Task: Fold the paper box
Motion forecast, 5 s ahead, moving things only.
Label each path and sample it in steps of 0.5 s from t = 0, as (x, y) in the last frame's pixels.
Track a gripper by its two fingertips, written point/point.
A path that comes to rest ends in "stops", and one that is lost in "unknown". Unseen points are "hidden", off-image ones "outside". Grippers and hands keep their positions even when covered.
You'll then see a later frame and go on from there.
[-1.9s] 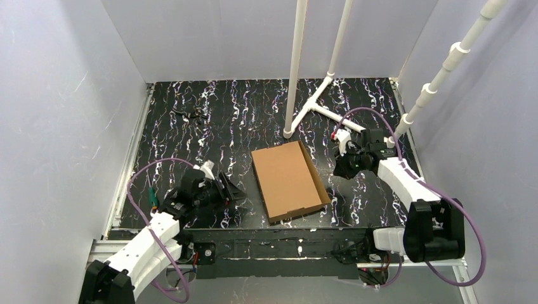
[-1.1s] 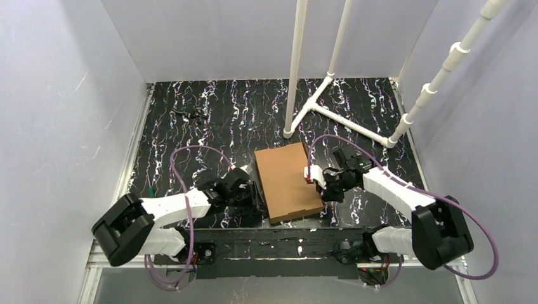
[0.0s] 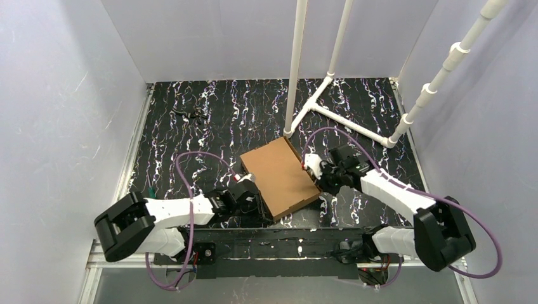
brown cardboard box: (281, 178) (282, 177) (280, 179) (281, 177) (277, 179) (277, 179) (280, 179) (284, 180) (287, 181) (291, 183) (291, 183)
robot's left gripper: (267, 219)/(271, 218) (271, 218)/(274, 217) (272, 219)/(275, 217) (276, 218)/(279, 216) (276, 220)/(279, 219) (270, 221)/(275, 219) (232, 194)/(237, 190) (249, 185)/(252, 184) (238, 179)/(243, 176) (254, 174)/(258, 172) (250, 173)/(255, 171)
robot's right gripper: (321, 189)/(321, 189) (327, 182)/(327, 182) (320, 187)/(320, 187) (332, 177)/(332, 177) (319, 182)/(319, 182) (326, 174)/(326, 173) (305, 159)/(305, 159) (315, 170)/(315, 170) (308, 145)/(308, 145) (302, 145)/(302, 145) (308, 145)/(308, 145)

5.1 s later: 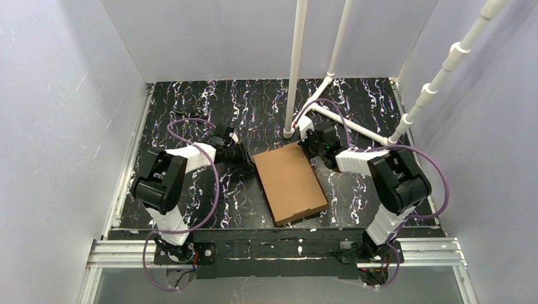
robot's left gripper: (253, 171)/(257, 169) (244, 168)/(251, 165) (250, 173)/(257, 169) (235, 167)/(244, 163) (260, 211)/(267, 209) (249, 201)/(262, 196) (251, 204)/(267, 197) (258, 202)/(274, 194) (252, 199)/(266, 189) (257, 200)/(271, 189) (263, 197)/(276, 185)
robot's right gripper: (301, 147)/(301, 147) (313, 148)/(314, 148) (300, 148)/(300, 148) (329, 145)/(331, 143) (317, 186)/(317, 186) (326, 171)/(341, 154) (306, 178)/(318, 170) (307, 176)/(308, 176) (309, 175)/(310, 175) (314, 172)/(315, 172) (316, 171)/(317, 171)

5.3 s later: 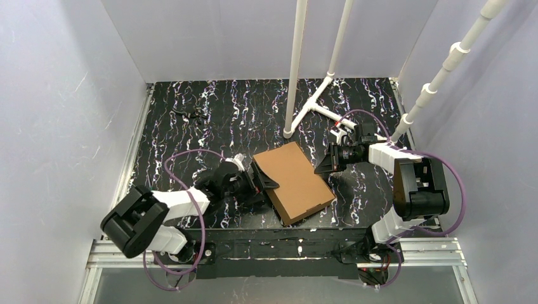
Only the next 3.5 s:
brown cardboard box: (293, 182) (292, 183) (270, 178) (232, 167) (221, 158) (223, 155) (231, 167) (235, 175)
robot's left gripper: (266, 197)/(279, 185) (274, 192)/(281, 184) (254, 189)/(263, 182) (217, 157)/(233, 156) (219, 136)/(233, 145) (222, 144)/(235, 153) (236, 167)/(260, 175) (211, 161)/(233, 160)
robot's right gripper: (316, 171)/(317, 171) (315, 171)/(316, 171) (317, 165)/(327, 163) (331, 160)/(342, 157) (331, 160)/(342, 157) (332, 161)/(343, 157) (332, 164)/(343, 159) (353, 146)/(372, 135)

